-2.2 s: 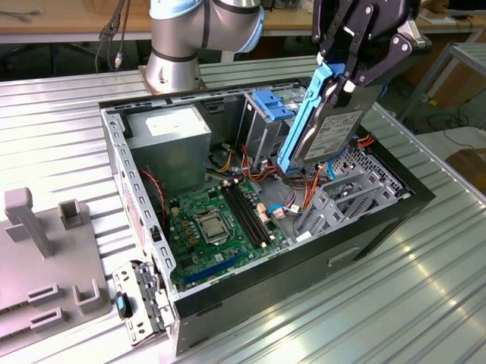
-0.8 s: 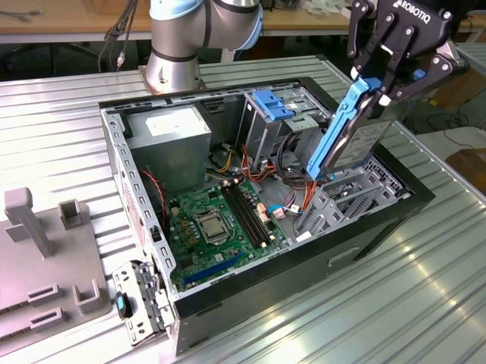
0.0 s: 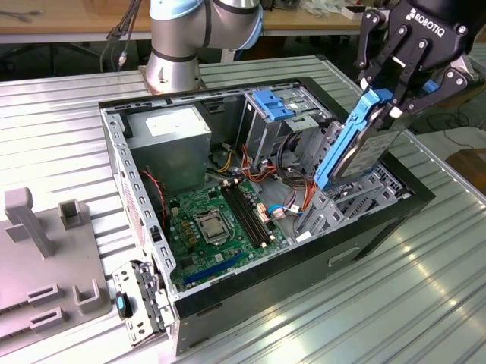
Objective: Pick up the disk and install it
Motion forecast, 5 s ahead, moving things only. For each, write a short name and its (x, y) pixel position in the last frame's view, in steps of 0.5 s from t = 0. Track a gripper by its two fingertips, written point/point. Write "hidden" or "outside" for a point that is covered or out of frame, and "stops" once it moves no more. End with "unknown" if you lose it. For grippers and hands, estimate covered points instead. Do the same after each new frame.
hard disk in blue caddy: (373, 136) (375, 140) (378, 143) (381, 146) (383, 149) stops
gripper: (367, 109)/(382, 123) (376, 115)/(391, 130) (377, 122)/(392, 136) (378, 122)/(392, 137) (377, 123)/(392, 137) stops

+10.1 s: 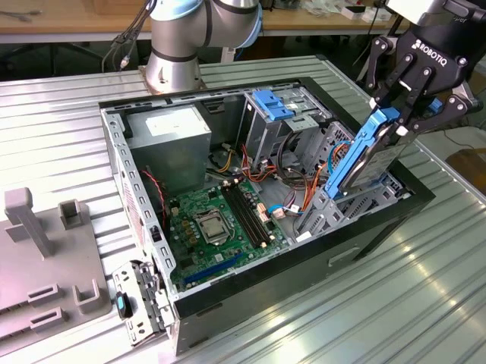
hard disk in blue caddy: (381, 150) (381, 150) (381, 150) (380, 151) (380, 151) (379, 152) (379, 153) (378, 154) (377, 155) stops

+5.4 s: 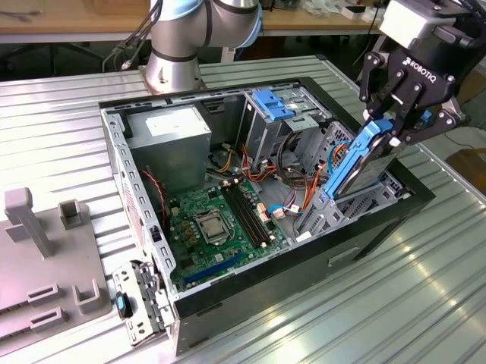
hard disk in blue caddy: (374, 159) (373, 161) (371, 164) (370, 166) (369, 167) (367, 169) (365, 171) (364, 173) (363, 175) (361, 177) (360, 179)
gripper: (369, 135)/(383, 149) (368, 136)/(382, 150) (367, 138)/(381, 152) (365, 141)/(379, 154) (364, 142)/(378, 156) (362, 145)/(376, 159) (361, 147)/(374, 161) (360, 149)/(373, 163) (359, 151)/(372, 164) (357, 153)/(370, 167) (355, 156)/(367, 170)

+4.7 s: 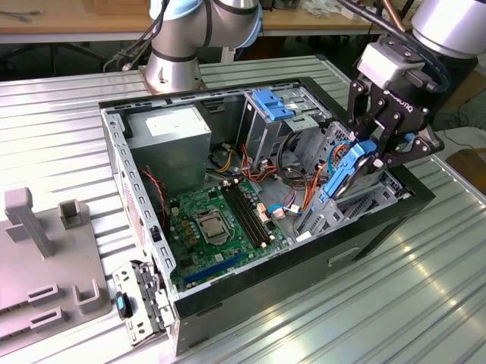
hard disk in blue caddy: (361, 178) (359, 180) (358, 182) (356, 184) (355, 186) (354, 187) (353, 189) (352, 191) (351, 192) stops
gripper: (356, 154)/(369, 168) (354, 157)/(367, 170) (353, 158)/(365, 172) (352, 160)/(364, 174) (351, 161)/(363, 175) (350, 163)/(362, 176) (348, 165)/(360, 178) (347, 166)/(359, 180) (346, 168)/(358, 181) stops

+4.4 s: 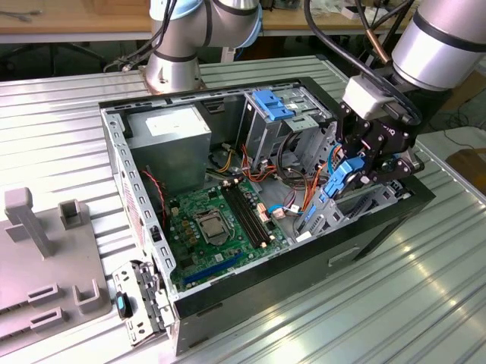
hard disk in blue caddy: (350, 193) (349, 194) (348, 195) (348, 196) (347, 196) (347, 196) (341, 205) (337, 211) stops
gripper: (345, 169)/(357, 182) (345, 170)/(356, 183) (343, 172)/(355, 185) (343, 173)/(354, 186) (343, 173)/(354, 186) (343, 173)/(354, 186) (342, 173)/(354, 186) (341, 172)/(355, 188) (341, 172)/(355, 188) (349, 177)/(354, 182) (363, 175)/(363, 175)

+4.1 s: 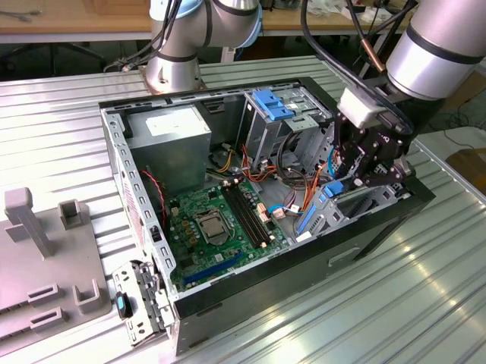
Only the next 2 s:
gripper: (342, 173)/(354, 187) (353, 177)/(355, 179) (365, 175)/(365, 175) stops

